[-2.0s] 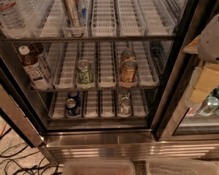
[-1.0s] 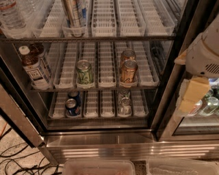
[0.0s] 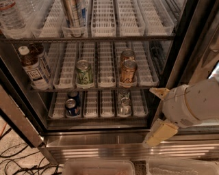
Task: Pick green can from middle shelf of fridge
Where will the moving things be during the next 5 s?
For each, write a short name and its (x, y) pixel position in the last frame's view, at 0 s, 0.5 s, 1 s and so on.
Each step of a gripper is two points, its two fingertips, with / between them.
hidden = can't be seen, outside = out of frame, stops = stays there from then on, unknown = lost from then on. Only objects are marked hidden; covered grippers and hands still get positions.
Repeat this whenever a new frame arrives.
robot gripper: (145, 145)/(151, 90) (116, 137)/(134, 84) (106, 133)/(129, 82) (103, 137)/(128, 87) (105, 132)/(136, 91) (106, 121)/(144, 88) (102, 115)/(140, 82) (95, 116)/(132, 84) (86, 113)/(124, 82) (77, 109)/(115, 80) (68, 103)/(105, 73)

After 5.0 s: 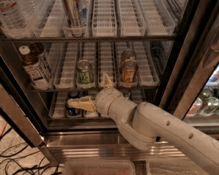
robot gripper: (68, 103)/(105, 73) (68, 103)/(106, 74) (69, 103)/(108, 74) (76, 94)/(101, 76) (80, 89)/(94, 78) (78, 90)/(97, 76) (78, 87)/(95, 75) (76, 84)/(94, 72) (74, 80)/(93, 70) (72, 77)/(91, 67) (71, 75)/(90, 64)

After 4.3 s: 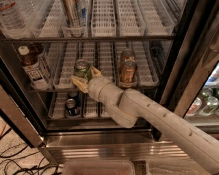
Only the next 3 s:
green can: (83, 72) (82, 71) (81, 69) (80, 67) (77, 66) (73, 75) (61, 82)
robot gripper: (72, 78)/(92, 68) (71, 75)/(90, 65) (71, 73)/(89, 62) (69, 72)/(87, 60) (66, 72)/(85, 58) (64, 83)/(80, 65) (52, 91)/(66, 71)

